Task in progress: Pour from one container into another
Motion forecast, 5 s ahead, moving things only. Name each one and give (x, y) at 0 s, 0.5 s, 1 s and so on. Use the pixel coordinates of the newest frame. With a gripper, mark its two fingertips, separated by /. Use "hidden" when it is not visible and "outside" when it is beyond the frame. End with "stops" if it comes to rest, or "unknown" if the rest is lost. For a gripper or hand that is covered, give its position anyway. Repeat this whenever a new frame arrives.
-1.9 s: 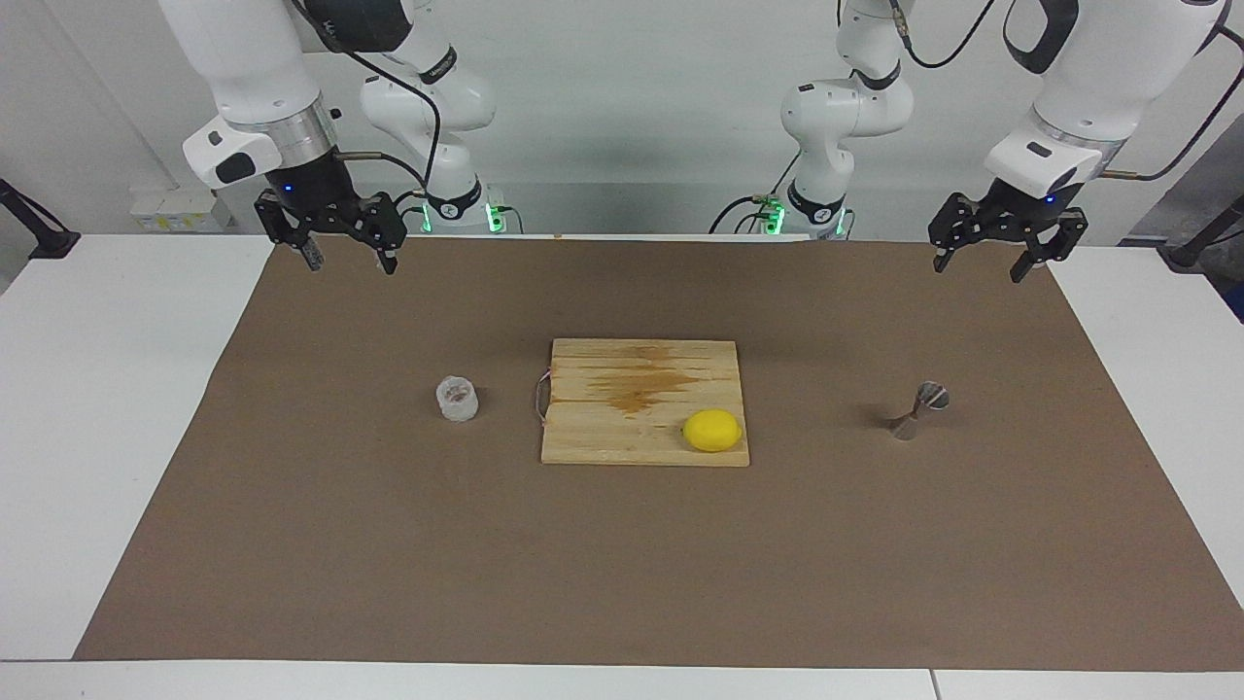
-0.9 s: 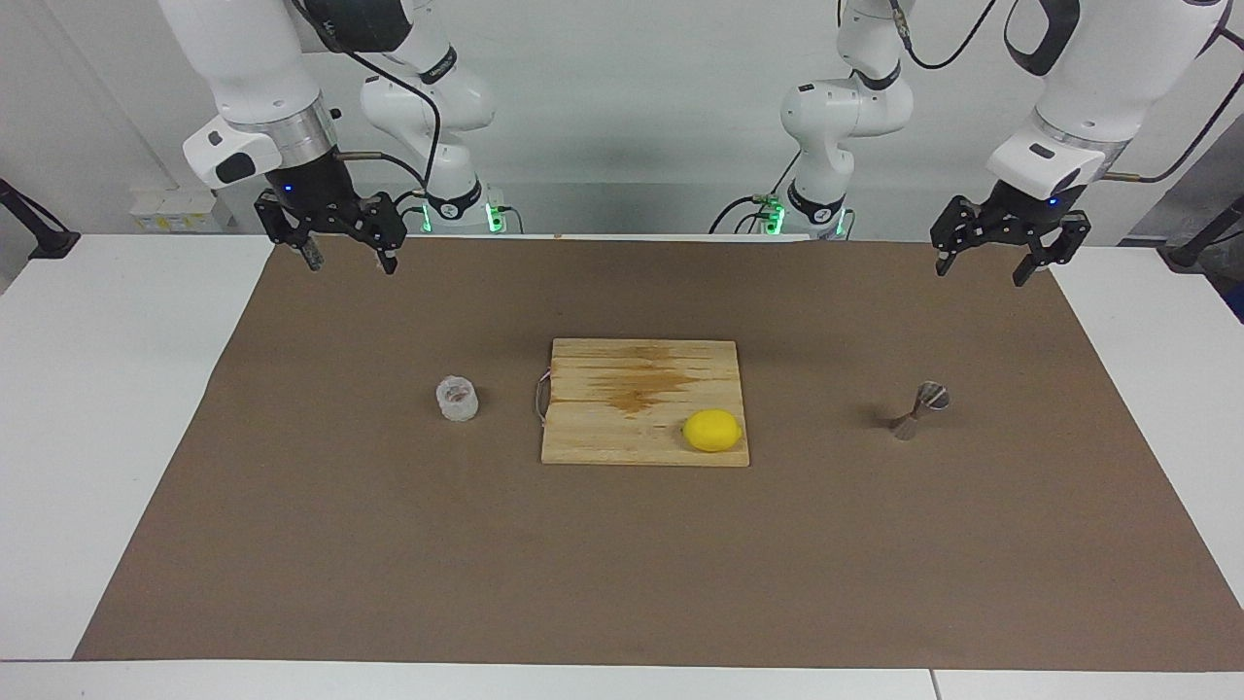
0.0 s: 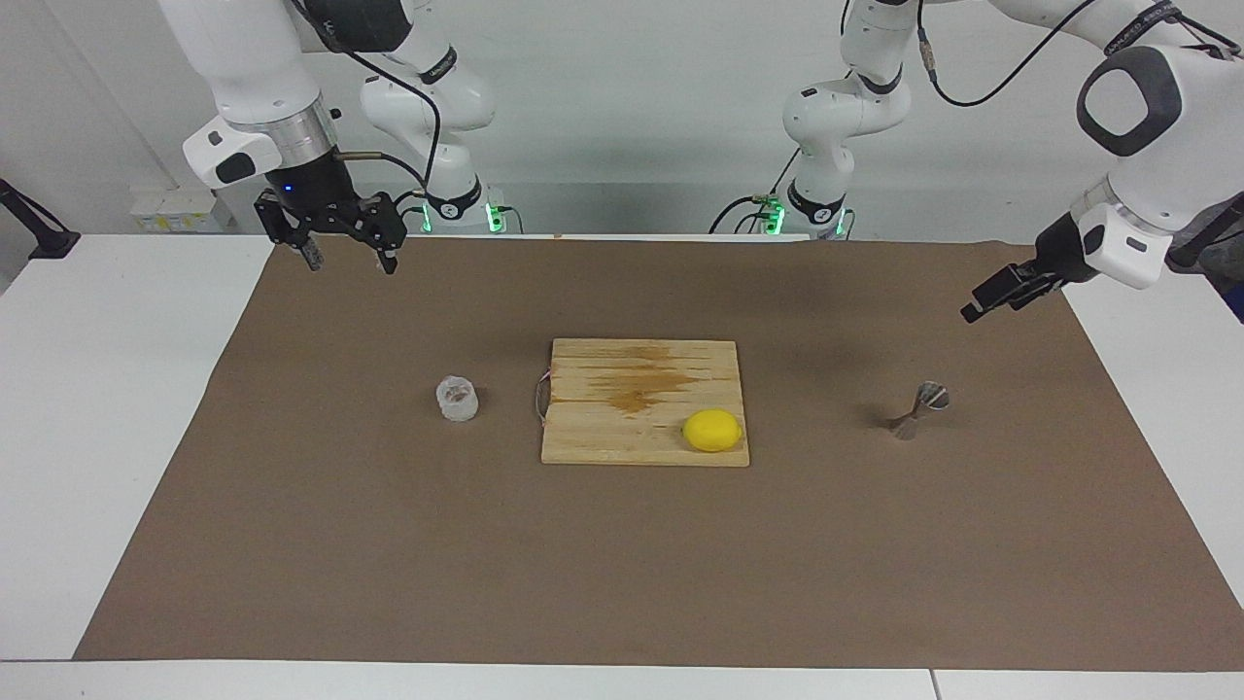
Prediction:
robot's left gripper: (970, 316)/(1012, 304) (974, 354)/(988, 324) (990, 395)/(978, 352) (987, 424)/(966, 375) (964, 441)/(943, 390) (957, 435)/(937, 386) (945, 428)/(925, 382) (943, 426)/(922, 381) (938, 426)/(918, 381) stops

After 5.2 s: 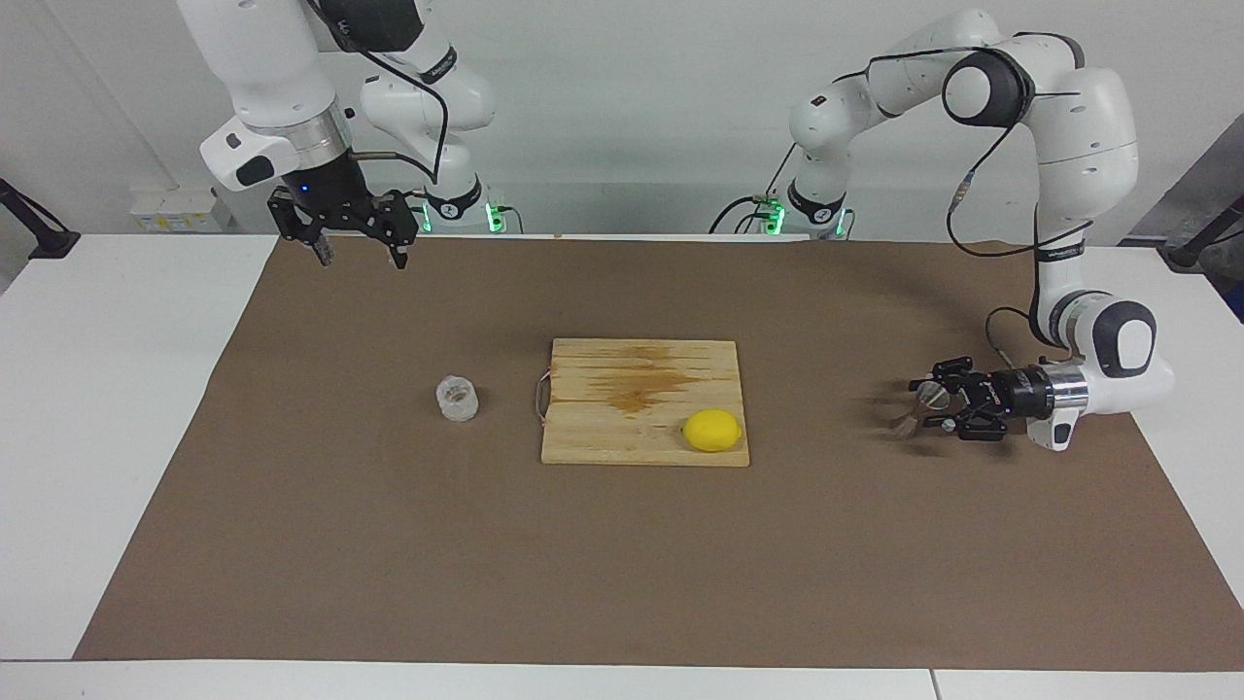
metal jigger: (919, 410) (921, 412) (925, 414) (916, 415) (896, 410) (851, 398) (771, 386) (699, 379) (658, 367) (650, 366) (643, 365)
robot's left gripper: (929, 422)/(914, 388) (923, 416)/(914, 395) (928, 417)/(917, 396) (919, 420)/(908, 397) (908, 412)/(898, 388) (858, 402)/(849, 377) (767, 390)/(759, 366) (691, 384)/(682, 362) (655, 371)/(646, 351) (645, 370)/(636, 351) (638, 371)/(629, 352)

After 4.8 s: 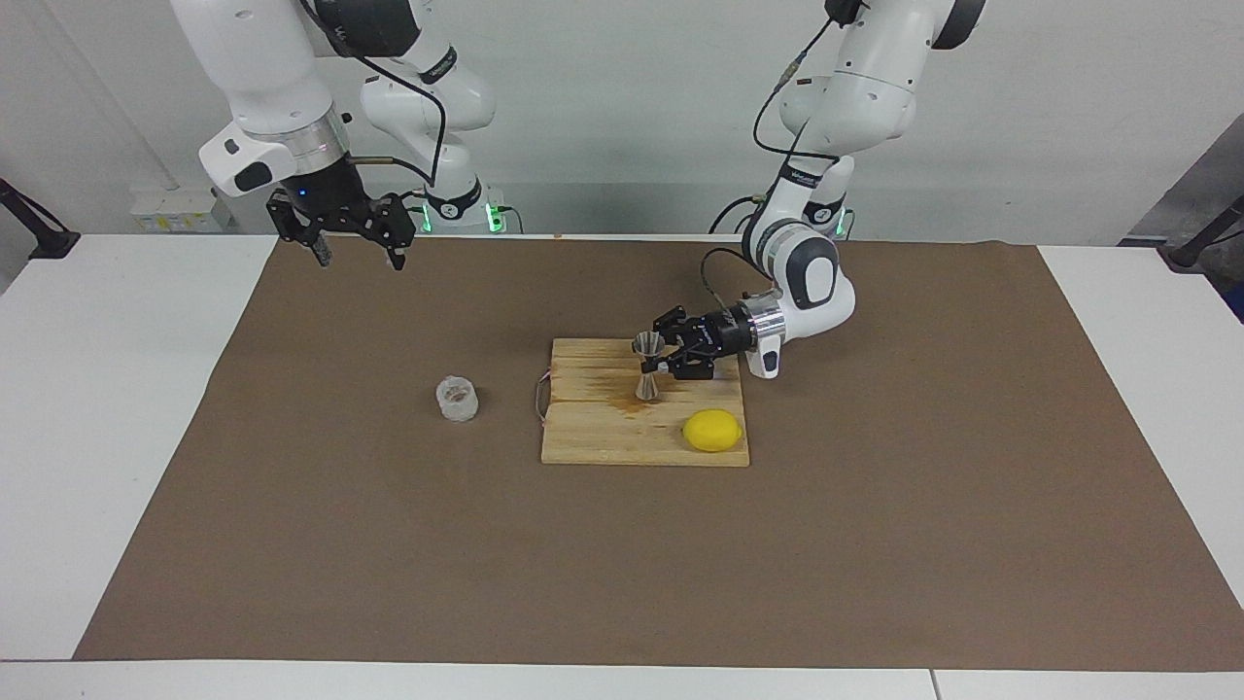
robot's left gripper: (643, 372)/(634, 353) (631, 370)/(624, 351) (631, 372)/(624, 353) (631, 374)/(624, 355) (631, 375)/(622, 352) (643, 384)/(626, 343) (649, 388)/(630, 347) (664, 391)/(643, 351) (688, 384)/(669, 343) (728, 368)/(713, 327) (781, 358)/(772, 318)
robot's right gripper: (329, 261)/(398, 265) (329, 261)/(398, 265) (329, 261)/(398, 265) (329, 261)/(398, 265) (329, 261)/(398, 265) (329, 261)/(398, 265) (330, 261)/(398, 265) (337, 273)/(405, 274) (340, 288)/(410, 280) (347, 306)/(413, 286) (365, 335)/(421, 301)

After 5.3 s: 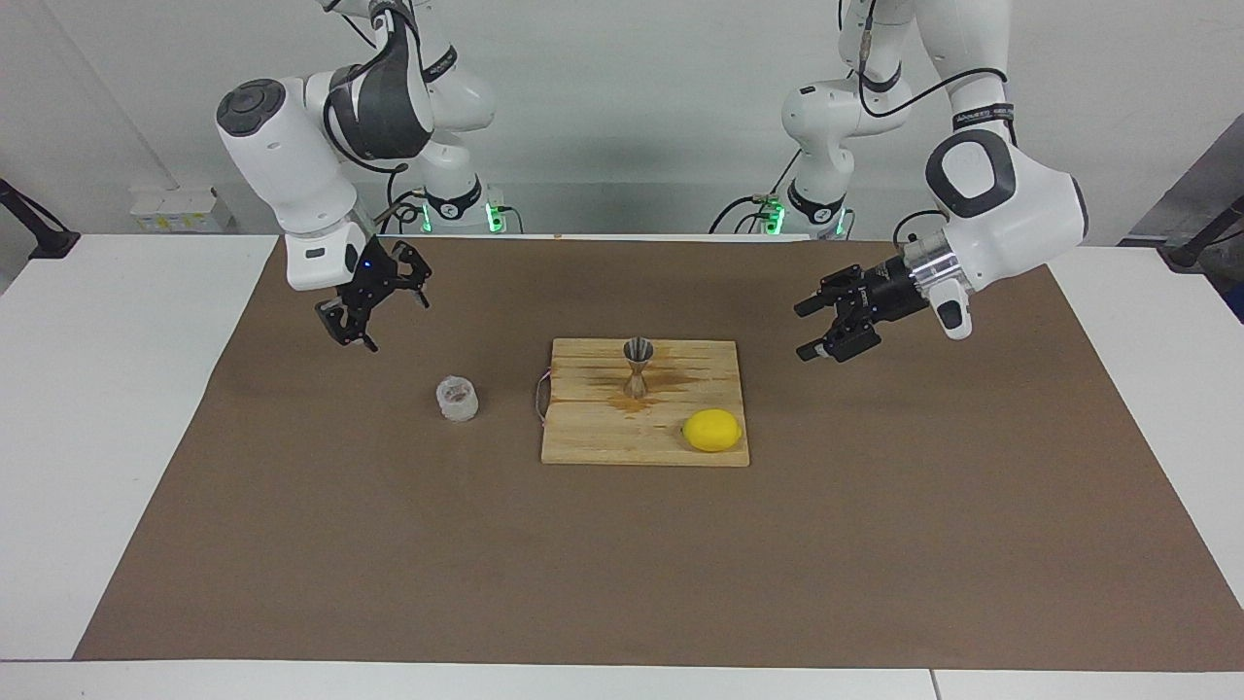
robot's left gripper: (802, 356)/(798, 316) (833, 363)/(840, 325) (867, 368)/(888, 336) (891, 352)/(936, 338) (912, 341)/(974, 339) (911, 329)/(978, 336) (911, 317)/(977, 318) (942, 305)/(1014, 306) stops
robot's right gripper: (374, 347)/(422, 307) (389, 375)/(422, 328) (404, 392)/(430, 346) (421, 410)/(444, 363) (435, 420)/(453, 374) (443, 426)/(461, 380) (446, 427)/(463, 382) (457, 428)/(472, 383) (457, 427)/(472, 385) (463, 422)/(472, 396) (458, 429)/(469, 403)

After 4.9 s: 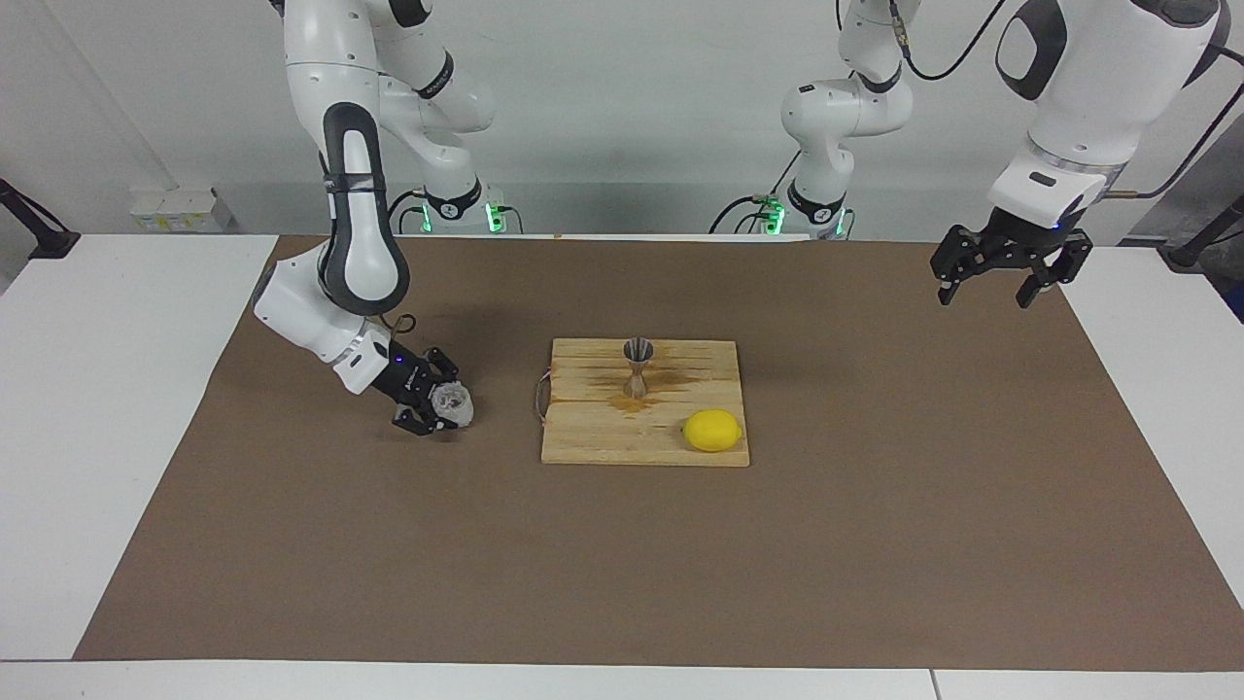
small clear cup: (453, 404) (480, 401) (529, 393) (563, 375) (589, 364) (606, 355) (611, 348) stops
robot's right gripper: (458, 428)/(468, 402) (483, 426)/(495, 401) (533, 418)/(542, 391) (564, 403)/(572, 377) (589, 392)/(596, 366) (598, 384)/(602, 359) (601, 376)/(603, 351) (604, 369)/(605, 345) stops

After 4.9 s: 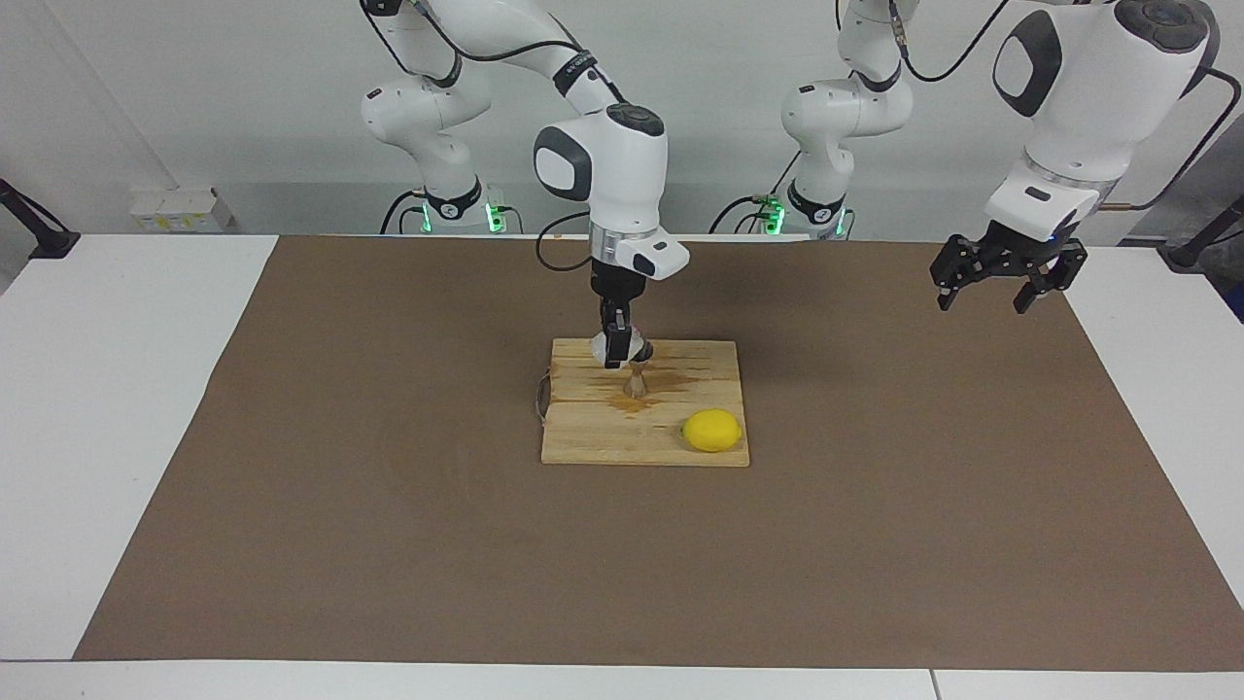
small clear cup: (616, 346) (612, 346) (608, 342) (607, 338) (606, 334) (607, 334) (611, 333) (614, 331) (611, 333) (597, 339) (577, 348)
robot's left gripper: (947, 305)/(1018, 307) (951, 303)/(1021, 304) (945, 302)/(1016, 304) (949, 302)/(1020, 304) (952, 301)/(1023, 304) (962, 287)/(1036, 292) stops
robot's right gripper: (611, 370)/(608, 350) (605, 370)/(601, 350) (603, 366)/(598, 346) (600, 363)/(596, 343) (603, 359)/(598, 339) (603, 359)/(597, 339) (604, 358)/(600, 338) (608, 354)/(608, 334) (603, 357)/(605, 336) (586, 364)/(592, 343) (563, 374)/(571, 350)

